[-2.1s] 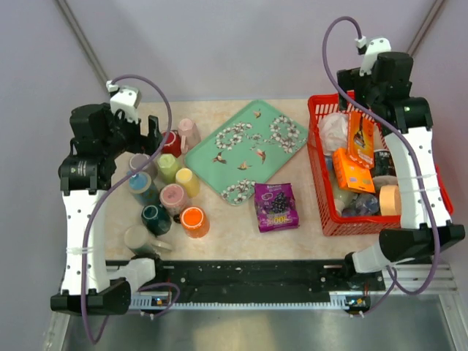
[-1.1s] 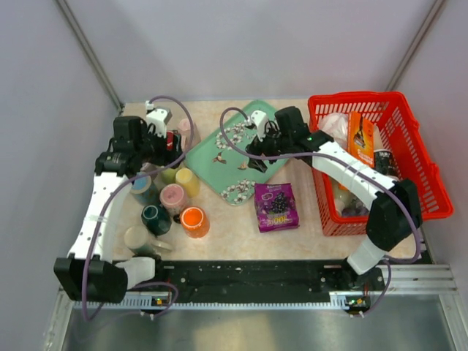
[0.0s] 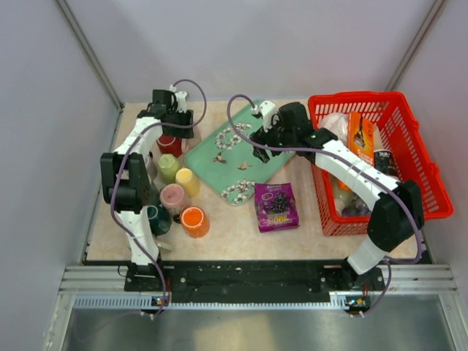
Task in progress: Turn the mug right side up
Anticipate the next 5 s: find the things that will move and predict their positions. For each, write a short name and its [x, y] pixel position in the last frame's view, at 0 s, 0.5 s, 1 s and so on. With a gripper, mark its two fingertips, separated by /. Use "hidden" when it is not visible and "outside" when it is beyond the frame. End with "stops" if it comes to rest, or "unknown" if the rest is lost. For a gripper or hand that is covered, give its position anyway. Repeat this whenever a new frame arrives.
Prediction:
pale pink mug: [189, 135] [189, 135] [189, 133] [186, 117] [179, 88] [197, 93] [210, 95] [208, 100] [206, 118] [205, 135] [218, 149]
robot's left gripper: [182, 134]/[194, 136] [182, 133]/[198, 134] [185, 140]/[193, 141] [185, 140]/[189, 141] [180, 102]/[183, 101] [199, 113]/[200, 112] [213, 113]/[213, 112] [214, 124]/[216, 122] [177, 138]/[184, 133] [152, 152]/[166, 149] [146, 158]/[161, 153]
robot's right gripper: [255, 153]/[269, 140] [257, 154]/[271, 141] [265, 153]/[279, 140] [264, 152]/[277, 140] [242, 121]/[257, 112] [224, 113]/[228, 106] [212, 110]/[214, 105] [209, 108]/[210, 107] [215, 119]/[217, 117] [207, 143]/[208, 141] [223, 161]/[224, 159]

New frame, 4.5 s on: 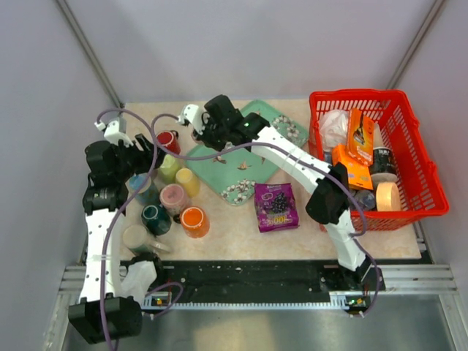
pale pink mug: [205, 136] [219, 149] [232, 163] [237, 168] [234, 170] [230, 170] [224, 165] [210, 156] [198, 149] [194, 149] [192, 149]
robot's left gripper: [151, 153]/[166, 149] [146, 158]/[160, 153] [140, 163]/[155, 158] [141, 165]/[156, 159] [143, 165]/[158, 159] [144, 163]/[158, 158] [143, 163]/[158, 158] [142, 164]/[156, 159] stops
robot's right gripper: [207, 144]/[208, 142] [224, 162]/[224, 159] [237, 173]/[237, 171] [238, 179]/[240, 166] [253, 171]/[259, 154] [245, 171]/[249, 156] [241, 172]/[241, 170] [218, 163]/[220, 162] [210, 159]/[211, 158] [205, 161]/[212, 155] [201, 163]/[208, 157]

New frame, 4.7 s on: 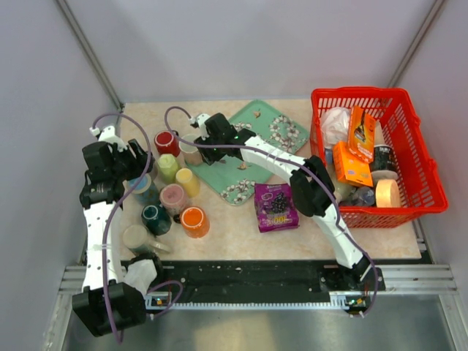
orange mug: [194, 222] [194, 222] [194, 222] [194, 222] [195, 222] [195, 222] [210, 216] [226, 209] [229, 211] [232, 212] [232, 214]
robot's left gripper: [138, 164]/[153, 158] [139, 164]/[153, 159] [144, 171]/[167, 168] [178, 204]/[189, 220] [191, 206]/[189, 233] [200, 207]/[192, 231] [219, 193]/[221, 214] [219, 190]/[234, 205] [208, 207]/[224, 222] [232, 224]/[244, 237] [201, 187]/[216, 204]
robot's right gripper: [204, 161]/[211, 154] [199, 165]/[206, 159] [213, 166]/[226, 151] [240, 177]/[253, 156] [250, 169]/[264, 149] [269, 168]/[285, 147] [280, 168]/[298, 150] [283, 170]/[302, 155] [286, 174]/[305, 158] [284, 174]/[302, 158] [263, 203]/[275, 186]

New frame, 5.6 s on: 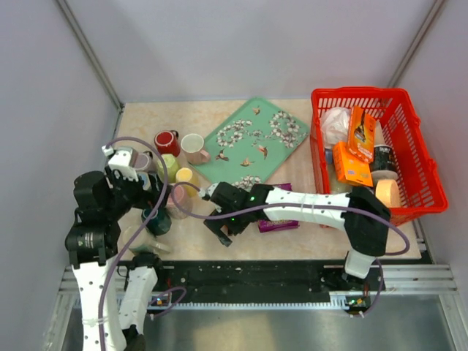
orange mug: [230, 217] [231, 216] [230, 205] [229, 186] [228, 166] [227, 146] [222, 146] [218, 154] [216, 162] [218, 169] [220, 175]
robot's left gripper: [145, 182]/[172, 186] [147, 186]/[173, 190] [153, 188]/[177, 192] [155, 187]/[179, 192] [154, 179]/[178, 186] [158, 149]/[176, 174] [199, 142]/[208, 166] [205, 136]/[207, 140] [203, 159]/[204, 161] [205, 184]/[206, 184] [211, 183]/[212, 184]
robot's right gripper: [223, 241]/[240, 222] [226, 228]/[245, 212] [238, 229]/[250, 212] [238, 228]/[246, 218] [246, 223]/[247, 221] [242, 156]/[243, 156] [227, 168]/[227, 169] [228, 168]/[228, 168] [237, 144]/[241, 145] [247, 169]/[252, 145] [239, 182]/[240, 163]

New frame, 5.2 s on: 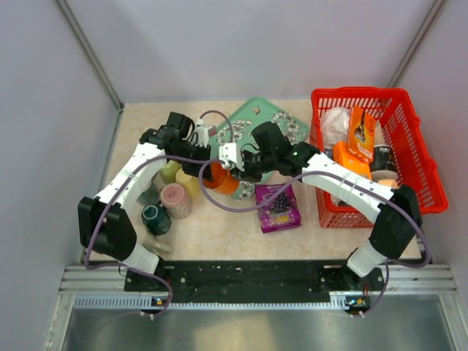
orange mug: [221, 178] [223, 178] [223, 177] [219, 178] [221, 172] [236, 153] [230, 145] [219, 139] [212, 138] stops
robot's left gripper: [211, 180]/[213, 180] [211, 180]/[218, 179] [215, 179]/[216, 179] [207, 177]/[208, 177] [204, 175]/[207, 175] [162, 140]/[183, 137] [146, 150]/[171, 152] [119, 177]/[145, 168] [123, 178]/[149, 170] [127, 174]/[152, 167] [147, 177]/[169, 176]
robot's right gripper: [234, 178]/[234, 174] [242, 183]/[242, 180] [236, 182]/[237, 172] [234, 183]/[234, 172] [231, 178]/[231, 175] [251, 159]/[251, 156] [235, 146]/[237, 144] [230, 143]/[231, 141] [223, 147]/[224, 145] [220, 148]/[227, 141] [222, 139]/[233, 127]

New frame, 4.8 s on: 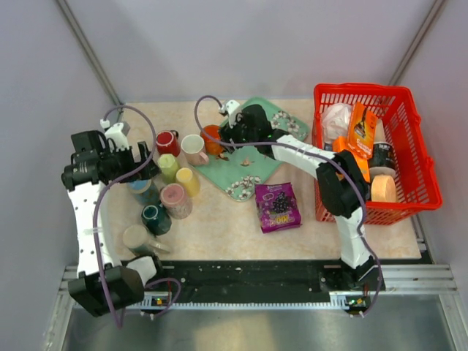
pink patterned mug: [176, 201] [176, 201] [179, 205] [187, 217] [186, 220] [187, 222] [196, 223] [199, 224] stops
robot's left gripper: [137, 174]/[160, 171] [164, 178]/[182, 179] [169, 189]/[188, 189] [186, 202]/[205, 204] [172, 201]/[196, 199] [178, 211]/[200, 209] [215, 200]/[230, 214] [203, 178]/[221, 194] [155, 159]/[181, 163] [140, 170]/[166, 167] [142, 175]/[166, 170]
robot's right gripper: [220, 144]/[231, 133] [232, 159]/[241, 146] [246, 176]/[254, 162] [247, 179]/[255, 165] [246, 179]/[254, 165] [246, 179]/[254, 164] [248, 182]/[256, 168] [248, 175]/[254, 158] [232, 199]/[230, 182] [222, 221]/[216, 210] [227, 227]/[223, 212]

